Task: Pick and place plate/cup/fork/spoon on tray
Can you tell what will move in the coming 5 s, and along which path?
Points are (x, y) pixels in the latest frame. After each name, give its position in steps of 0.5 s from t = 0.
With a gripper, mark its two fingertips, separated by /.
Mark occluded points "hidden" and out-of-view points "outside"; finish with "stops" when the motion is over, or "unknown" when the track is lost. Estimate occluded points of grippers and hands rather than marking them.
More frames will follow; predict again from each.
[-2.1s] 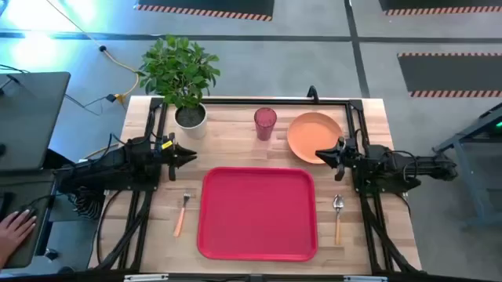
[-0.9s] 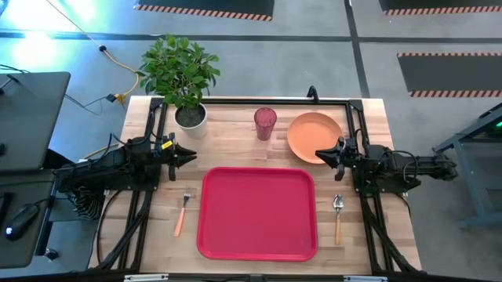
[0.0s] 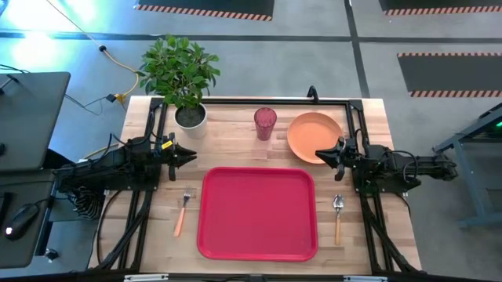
robot's left gripper: (197, 154)/(197, 157) (197, 154)/(197, 157) (197, 154)/(197, 157) (197, 154)/(197, 157) (197, 153)/(197, 156) (192, 140)/(192, 142) (188, 131)/(187, 134) (184, 128)/(184, 131) (188, 150)/(191, 152) (181, 170)/(186, 171) (174, 179)/(179, 181)

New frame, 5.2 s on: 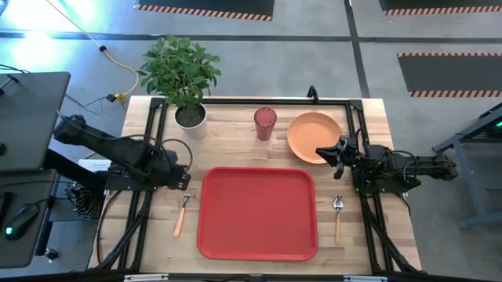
fork with orange handle: (182, 212) (182, 212) (182, 212) (182, 212) (182, 212) (183, 212) hidden (209, 201) (218, 195) (220, 204) (218, 207)
robot's left gripper: (172, 185)/(177, 186) (172, 198)/(178, 200) (174, 206)/(180, 207) (177, 211)/(183, 212) (178, 212)/(184, 213) (181, 212)/(183, 213) (185, 211)/(187, 211) (208, 197)/(209, 196) (218, 197)/(219, 196) (219, 204)/(221, 204) (216, 208)/(218, 208)

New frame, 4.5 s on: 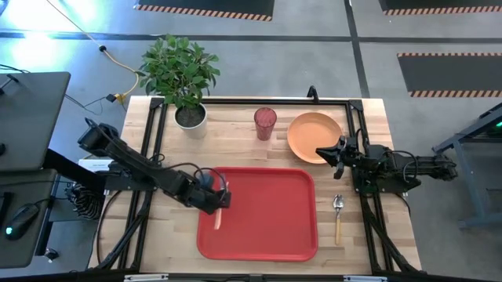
robot's left gripper: (219, 204)/(221, 204) (216, 208)/(218, 208) (214, 210)/(216, 210) (213, 211)/(216, 211) (213, 211)/(217, 211) (211, 207)/(215, 208) (217, 185)/(221, 186) (220, 165)/(222, 167) (225, 160)/(227, 164) stops
robot's right gripper: (316, 151)/(316, 150) (316, 151)/(316, 150) (315, 151)/(316, 150) (315, 151)/(316, 150) (315, 151)/(316, 150) (316, 150)/(316, 149) (331, 136)/(331, 135) (356, 118)/(355, 117) (340, 119)/(340, 119) (322, 143)/(323, 142) (313, 152)/(313, 151)

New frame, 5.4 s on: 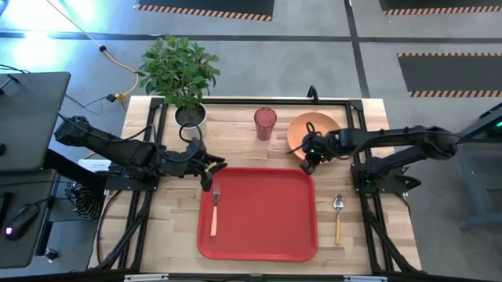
orange plate: (315, 138) (315, 138) (315, 138) (316, 138) (316, 138) (315, 136) (310, 131) (289, 138) (271, 168) (263, 198) (260, 211)
robot's right gripper: (306, 158)/(309, 155) (300, 161)/(304, 156) (301, 163)/(304, 158) (303, 162)/(303, 161) (303, 162)/(303, 162) (300, 154)/(300, 154) (294, 148)/(294, 148) (283, 159)/(283, 159) (281, 203)/(281, 203) (282, 228)/(282, 228) (279, 237)/(279, 237)

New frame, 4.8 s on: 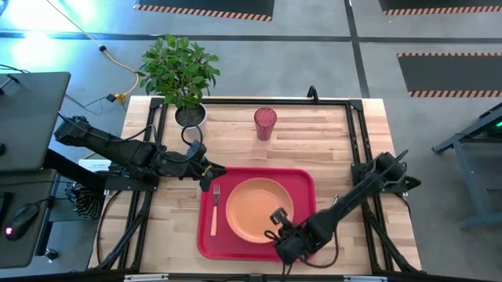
robot's left gripper: (225, 169)/(227, 171) (225, 169)/(227, 171) (225, 169)/(227, 171) (224, 169)/(226, 171) (224, 169)/(226, 172) (224, 168)/(226, 172) (224, 164)/(225, 168) (224, 156)/(226, 160) stops
robot's right gripper: (280, 235)/(280, 235) (279, 239)/(279, 239) (276, 239)/(276, 239) (276, 240)/(274, 237) (277, 236)/(276, 232) (296, 206)/(297, 203) (313, 209)/(315, 206) (337, 204)/(340, 203) (335, 216)/(338, 215) (335, 218)/(338, 218) (337, 220)/(340, 219)

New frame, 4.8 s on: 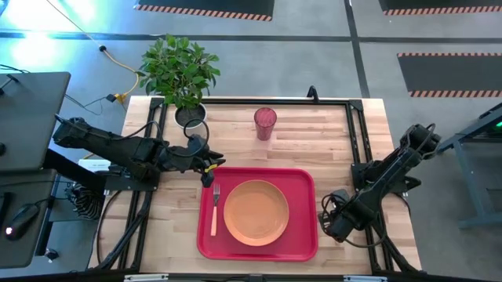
spoon with orange handle: hidden hidden hidden (338, 219) hidden hidden (304, 204) (295, 191) (278, 168) (267, 143) (256, 142)
robot's right gripper: (337, 220)/(340, 219) (337, 223)/(342, 221) (335, 221)/(344, 219) (334, 224)/(341, 223) (336, 222)/(337, 222) (331, 223)/(332, 223) (312, 214)/(313, 214) (292, 197)/(293, 197) (274, 175)/(275, 175) (268, 144)/(268, 144) (253, 145)/(254, 144)

